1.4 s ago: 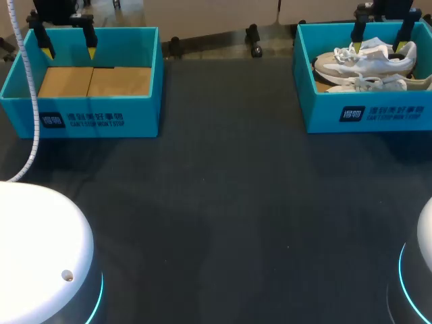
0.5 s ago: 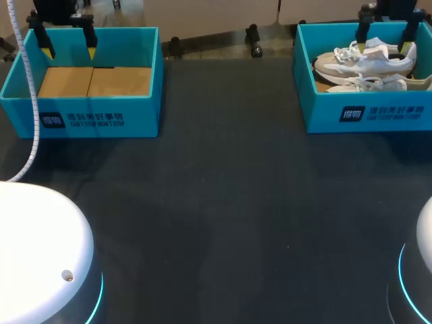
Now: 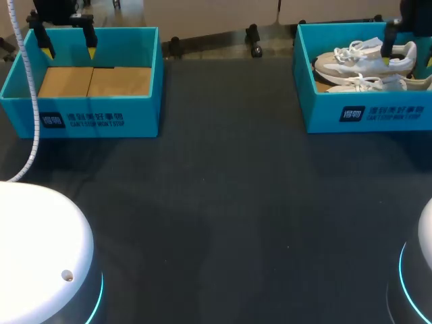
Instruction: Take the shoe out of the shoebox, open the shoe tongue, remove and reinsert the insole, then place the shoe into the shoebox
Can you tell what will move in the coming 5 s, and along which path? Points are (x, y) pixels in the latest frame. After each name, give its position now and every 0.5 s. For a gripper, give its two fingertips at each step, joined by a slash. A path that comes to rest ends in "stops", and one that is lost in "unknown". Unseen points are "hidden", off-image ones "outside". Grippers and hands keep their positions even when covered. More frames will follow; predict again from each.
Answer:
white sneaker: (379, 90) (379, 90) (379, 90) (379, 90) (379, 90) (379, 90) (379, 89) (377, 88) (378, 80) (380, 66) (378, 50)
robot's right gripper: (388, 67)/(424, 66) (401, 74)/outside (416, 78)/outside (420, 83)/outside (426, 83)/outside (421, 91)/outside (420, 94)/outside (431, 95)/outside outside outside outside

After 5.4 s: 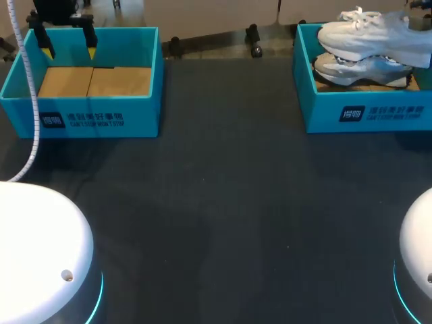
white sneaker: (376, 38) (375, 34) (371, 34) (365, 39) (338, 52) (311, 65) (284, 80) (261, 106) (237, 131) (229, 143) (223, 155)
robot's right gripper: outside outside outside (431, 33)/outside (405, 37)/(409, 36) (377, 49)/(381, 48) (355, 75)/(359, 74) (325, 106)/(329, 105) (301, 139)/(305, 139) (296, 153)/(301, 153) (296, 155)/(300, 155)

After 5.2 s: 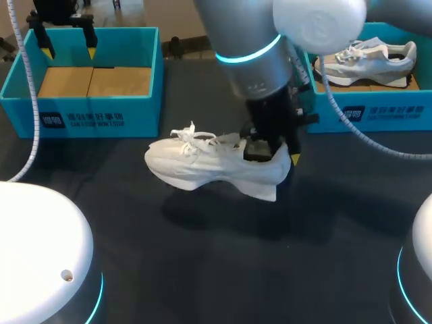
white sneaker: (219, 163) (221, 177) (227, 192) (231, 197) stops
robot's right gripper: (289, 164)/(293, 164) (286, 180)/(290, 179) (291, 194)/(294, 194) (293, 197)/(297, 196) (292, 199)/(296, 199) (288, 191)/(302, 189) (278, 181)/(293, 176) (265, 187)/(294, 164) (269, 190)/(289, 160) (271, 190)/(291, 160) (274, 186)/(286, 153)

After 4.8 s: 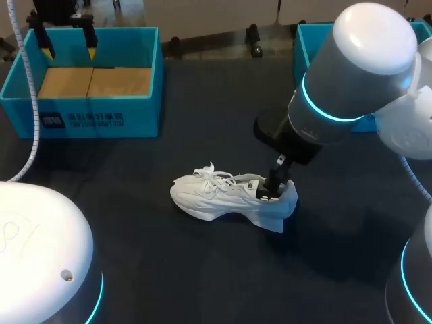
robot's right gripper: (269, 188)/(286, 157) (289, 192)/(293, 157) (319, 201)/(315, 165) (335, 206)/(327, 170) (339, 213)/(331, 178) (338, 209)/(330, 175) (338, 209)/(331, 175) (335, 208)/(328, 175) (328, 211)/(324, 180) (321, 212)/(323, 182) (308, 213)/(316, 183)

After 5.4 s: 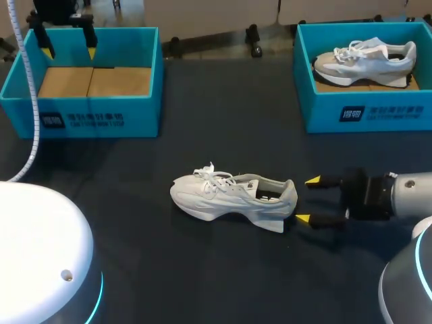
robot's right gripper: (298, 217)/(307, 188) (288, 217)/(296, 188) (279, 219)/(287, 190) (271, 219)/(279, 191) (265, 218)/(272, 194) (267, 218)/(271, 193) (272, 212)/(272, 186) (267, 210)/(265, 186) stops

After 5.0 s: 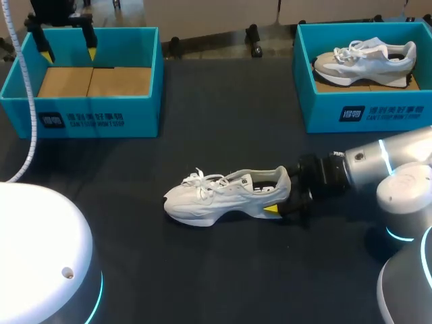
robot's left gripper: (55, 61)/(91, 58) (69, 84)/(107, 81) (99, 106)/(138, 106) (125, 135)/(165, 136) (145, 152)/(185, 152) (155, 159)/(196, 156) (165, 169)/(206, 167) (188, 174)/(228, 173) (210, 172)/(248, 172) (219, 174)/(254, 175) (219, 179)/(253, 182)

